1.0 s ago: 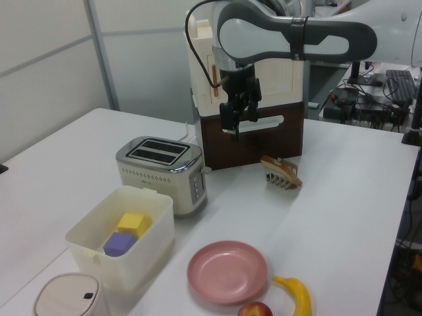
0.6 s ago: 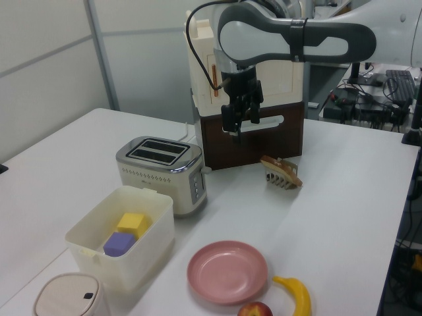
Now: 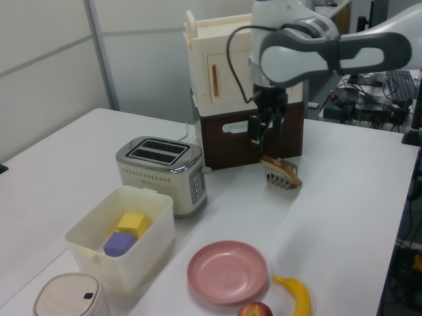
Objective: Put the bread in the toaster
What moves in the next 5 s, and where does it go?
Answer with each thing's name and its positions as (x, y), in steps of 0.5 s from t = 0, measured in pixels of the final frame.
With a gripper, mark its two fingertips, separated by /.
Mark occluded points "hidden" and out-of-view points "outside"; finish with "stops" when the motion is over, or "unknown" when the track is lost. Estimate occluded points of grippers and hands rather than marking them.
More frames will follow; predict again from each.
slice of bread: (280, 172) (280, 172) (280, 172) (280, 172) (280, 172) (278, 161) (265, 136) (235, 117) (196, 109) (157, 114) (140, 124)
gripper: (276, 132)/(258, 149) (295, 143)/(278, 160) (299, 155)/(284, 172) (297, 162)/(286, 174) (294, 166)/(287, 174) (289, 163)/(288, 164) (280, 131)/(279, 133) (244, 110)/(242, 111) (217, 108)/(215, 109) (171, 113)/(170, 115) (152, 130)/(150, 132)

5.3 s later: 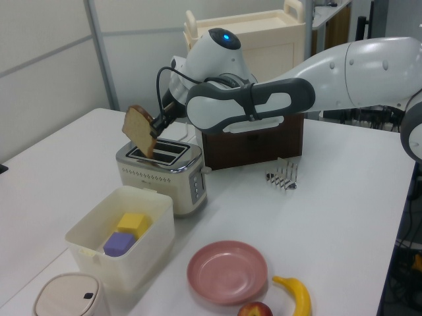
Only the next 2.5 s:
slice of bread: (140, 131) (150, 136) (160, 134) (160, 140) (155, 151) (150, 161)
gripper: (155, 133)/(153, 135) (170, 141)/(168, 142) (178, 133)/(177, 134) (179, 141)/(177, 143) (179, 143)/(175, 148) (186, 133)/(174, 151)

